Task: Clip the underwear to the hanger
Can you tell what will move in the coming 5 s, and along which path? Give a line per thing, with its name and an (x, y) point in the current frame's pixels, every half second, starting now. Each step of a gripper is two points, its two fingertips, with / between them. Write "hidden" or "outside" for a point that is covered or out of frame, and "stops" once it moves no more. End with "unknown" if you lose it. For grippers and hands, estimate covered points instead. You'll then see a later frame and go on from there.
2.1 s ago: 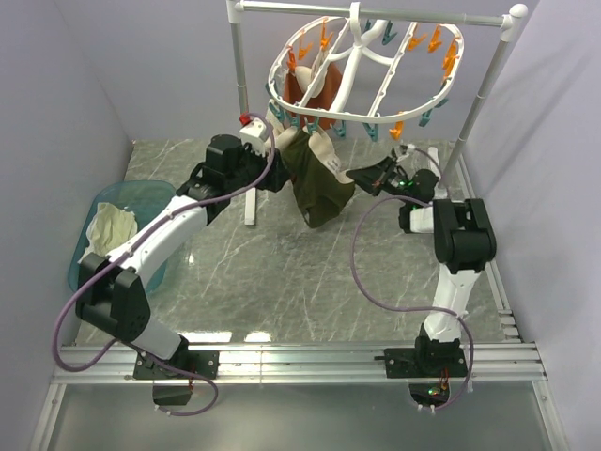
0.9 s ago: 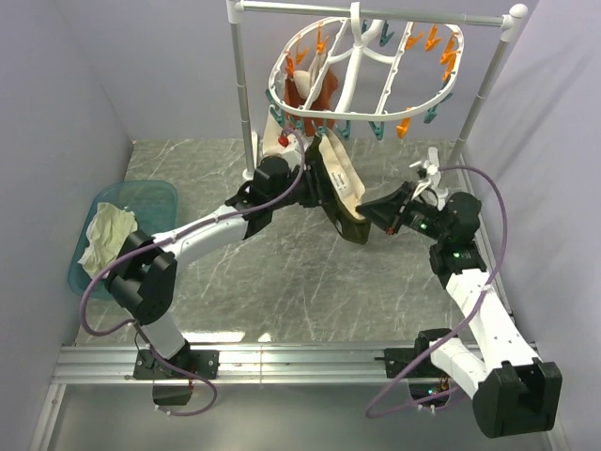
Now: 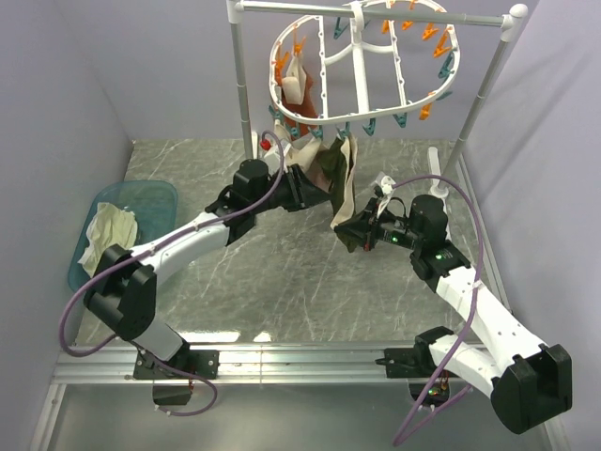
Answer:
olive green underwear with beige waistband: (340, 186) (343, 181) (346, 173) (345, 171) (345, 172) (348, 174) stops
robot's left gripper: (322, 197)/(329, 196) (347, 192)/(354, 192) (326, 193)/(340, 195) (306, 191)/(326, 203) (301, 187)/(322, 204) (299, 182)/(320, 206) (330, 175)/(347, 206) (377, 151)/(397, 173) (399, 134)/(423, 147) (402, 128)/(424, 139) (408, 115)/(426, 124)
robot's right gripper: (335, 227)/(335, 227) (335, 224)/(335, 224) (339, 211)/(339, 211) (337, 210)/(341, 207) (334, 212)/(344, 204) (345, 211)/(359, 198) (388, 173)/(404, 165) (417, 144)/(433, 140) (442, 125)/(459, 124) (443, 127)/(459, 127) (448, 130)/(465, 129)

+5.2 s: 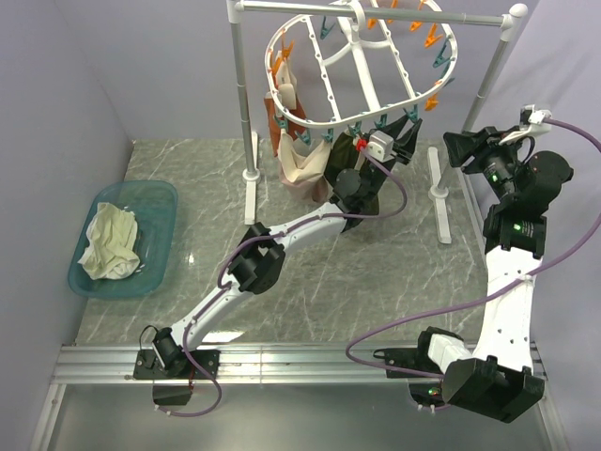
olive green underwear with beige waistband: (352, 174) (351, 174) (350, 176) (348, 178) (344, 177) (342, 172) (342, 177) (339, 177) (333, 177) stops
robot's left gripper: (411, 115)/(421, 120) (409, 124)/(414, 126) (406, 124)/(411, 127) (404, 126)/(408, 129) (401, 128)/(406, 131) (391, 136)/(405, 145) (366, 143)/(385, 178) (341, 180)/(332, 216) (337, 200)/(321, 218) (323, 187)/(310, 202) (329, 179)/(320, 191)
robot's right gripper: (446, 132)/(462, 132) (435, 132)/(450, 130) (406, 130)/(425, 127) (400, 120)/(418, 117) (394, 116)/(410, 113) (400, 114)/(406, 113) (398, 115)/(404, 114) (394, 119)/(399, 117) (390, 122)/(395, 120) stops

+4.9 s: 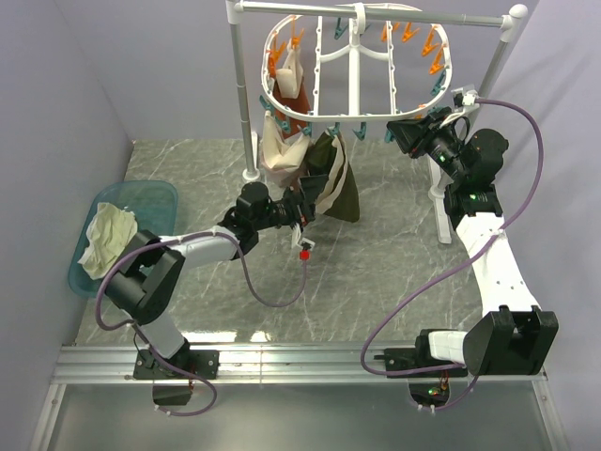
olive green underwear with beige waistband: (333, 177) (333, 176) (330, 176) (330, 176) (330, 173) (330, 169) (330, 167) (335, 164) (343, 164) (352, 164) (354, 163)
robot's left gripper: (328, 179)/(319, 191) (332, 190)/(321, 202) (336, 197)/(323, 211) (339, 203)/(324, 218) (347, 198)/(331, 214) (350, 195)/(333, 210) (347, 190)/(340, 196) (354, 186)/(354, 186) (369, 173)/(369, 173) (376, 155)/(376, 155) (376, 153)/(376, 153)

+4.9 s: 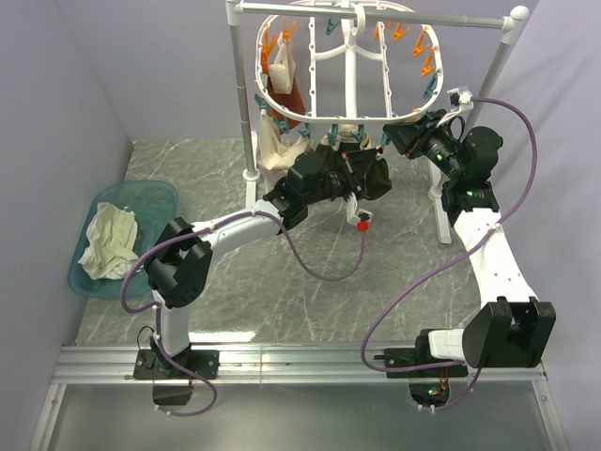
white oval clip hanger: (349, 61) (351, 60) (351, 60) (351, 59) (351, 58) (349, 58) (351, 59) (356, 62) stops
robot's left gripper: (376, 153)/(376, 153) (376, 153)/(376, 153) (376, 153)/(376, 153) (377, 153)/(377, 153) (380, 145)/(380, 145) (383, 132)/(383, 132) (382, 131)/(382, 131) (380, 129)/(380, 129) (378, 130)/(378, 130) (371, 149)/(367, 154) (357, 151)/(348, 168)
robot's right gripper: (385, 126)/(389, 125) (386, 126)/(391, 124) (386, 126)/(391, 125) (386, 126)/(391, 125) (386, 127)/(391, 125) (383, 127)/(388, 126) (382, 128)/(389, 126) (377, 133)/(388, 130) (378, 135)/(395, 131) (384, 138)/(403, 130) (396, 152)/(418, 142)

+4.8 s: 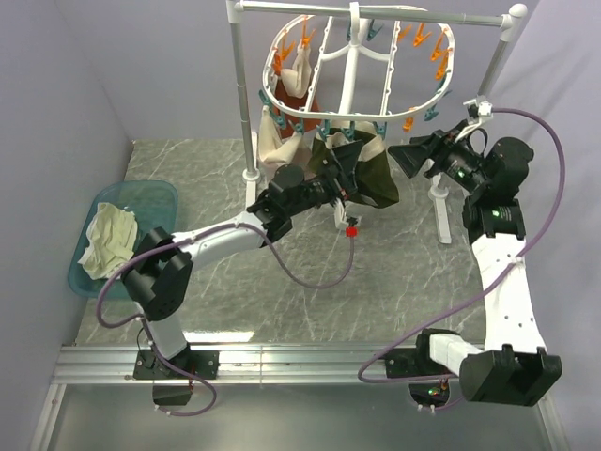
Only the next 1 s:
robot's left gripper: (363, 145)/(354, 161) (328, 152)/(327, 177) (226, 160)/(252, 185)
robot's right gripper: (390, 147)/(410, 139) (401, 169)/(425, 157) (397, 199)/(423, 188)

